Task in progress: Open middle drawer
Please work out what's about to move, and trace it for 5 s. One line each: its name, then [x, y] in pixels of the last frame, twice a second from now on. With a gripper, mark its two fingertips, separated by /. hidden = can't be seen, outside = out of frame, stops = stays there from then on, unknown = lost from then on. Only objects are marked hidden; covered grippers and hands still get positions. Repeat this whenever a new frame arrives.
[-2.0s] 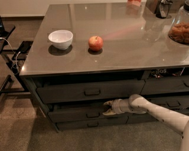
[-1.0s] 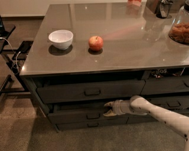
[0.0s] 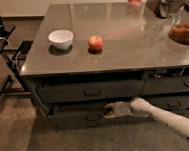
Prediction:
robot gripper: [104, 107]/[103, 116] [104, 107]/[103, 116] [106, 103]/[105, 115] [106, 107]/[106, 118] [106, 109]/[105, 118] [106, 111]/[106, 120] [106, 111]/[106, 120] [107, 111]/[106, 121] [107, 111]/[106, 121] [110, 106]/[108, 127] [110, 108]/[109, 125]

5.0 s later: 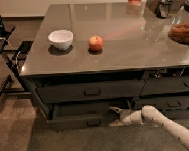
dark gray drawer with metal handle: [91, 114] [91, 116] [91, 116] [92, 118] [92, 118] [91, 119] [91, 119] [91, 120] [91, 121] [92, 123] [92, 123]
robot gripper: [110, 108]/[109, 125] [108, 114]/[108, 125] [109, 116]/[108, 125] [109, 119]/[109, 128] [109, 119]/[109, 128] [109, 119]/[109, 128] [111, 117]/[110, 130] [113, 116]/[112, 133] [113, 120]/[112, 134] [113, 125]/[113, 135] [113, 126]/[113, 136]

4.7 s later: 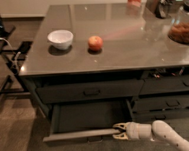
robot gripper: [113, 126]/[113, 136] [113, 127]/[113, 136] [113, 127]/[113, 136] [115, 120]/[115, 142] [116, 121]/[116, 145] [116, 126]/[115, 141] [116, 131]/[116, 140] [116, 132]/[116, 141] [117, 132]/[117, 142] [118, 129]/[118, 144] [120, 119]/[122, 150]

